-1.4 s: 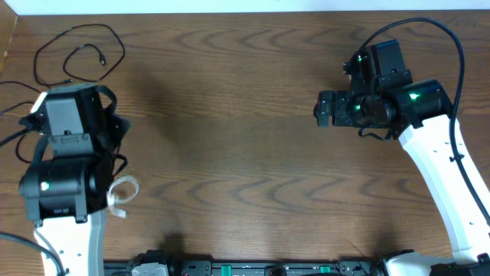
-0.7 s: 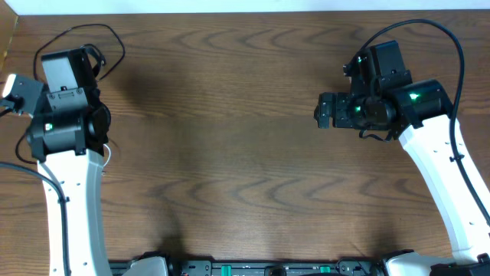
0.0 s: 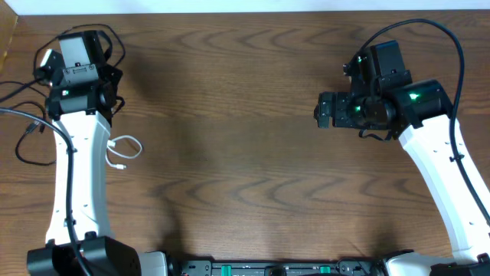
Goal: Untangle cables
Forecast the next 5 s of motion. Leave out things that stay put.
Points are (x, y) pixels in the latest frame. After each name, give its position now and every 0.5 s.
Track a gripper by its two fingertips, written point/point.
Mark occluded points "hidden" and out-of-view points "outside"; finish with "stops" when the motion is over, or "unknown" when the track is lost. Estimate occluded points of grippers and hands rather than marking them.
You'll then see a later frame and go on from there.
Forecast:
white cable: (113, 146) (111, 142) (110, 137) (109, 134) (109, 132) stops
robot's left gripper: (97, 83)/(98, 81) (99, 89)/(100, 88) (106, 108)/(109, 105) (105, 123)/(116, 111) (100, 126)/(117, 107) (63, 104)/(83, 69) (47, 127)/(62, 91) (73, 136)/(88, 103) (75, 134)/(87, 108) (95, 117)/(96, 116) (110, 115)/(115, 108)

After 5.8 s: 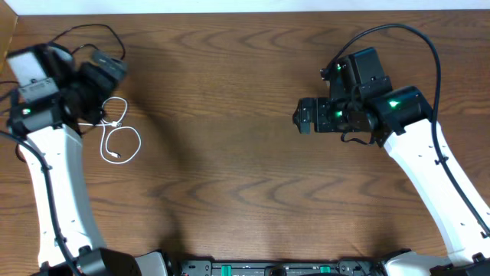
robot's left gripper: (108, 96)/(128, 65) (184, 137)/(216, 121) (153, 159)/(196, 156) (144, 165)/(188, 161) stops
robot's right gripper: (294, 118)/(331, 117) (300, 135)/(335, 135) (336, 153)/(382, 147) (349, 175)/(394, 177) (348, 175)/(392, 180) (345, 174)/(390, 174) (346, 162)/(389, 153) (354, 168)/(397, 158) (354, 163)/(397, 154) (348, 160)/(389, 151) (356, 154)/(401, 146)

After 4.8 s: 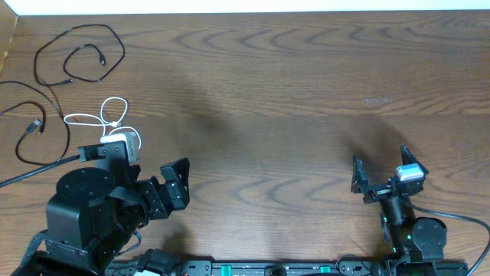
robot's left gripper: (143, 165)/(189, 161) (143, 165)/(189, 161) (143, 165)/(189, 161) (143, 165)/(189, 161) (143, 165)/(189, 161) (143, 165)/(189, 161) (143, 171)/(188, 167) (142, 162)/(186, 159) (149, 158)/(192, 164) (154, 155)/(193, 162) (155, 153)/(193, 157)
robot's right gripper: (355, 155)/(398, 146) (353, 159)/(395, 151) (360, 157)/(403, 151) stops

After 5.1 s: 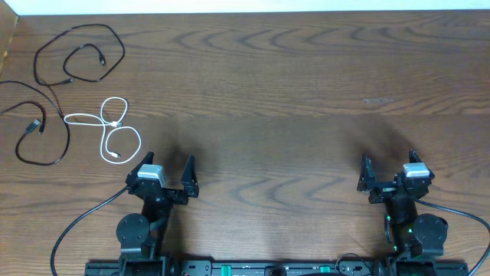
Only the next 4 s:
robot's left gripper: (155, 153)/(193, 158) (153, 154)/(191, 158) (144, 155)/(183, 156) stops

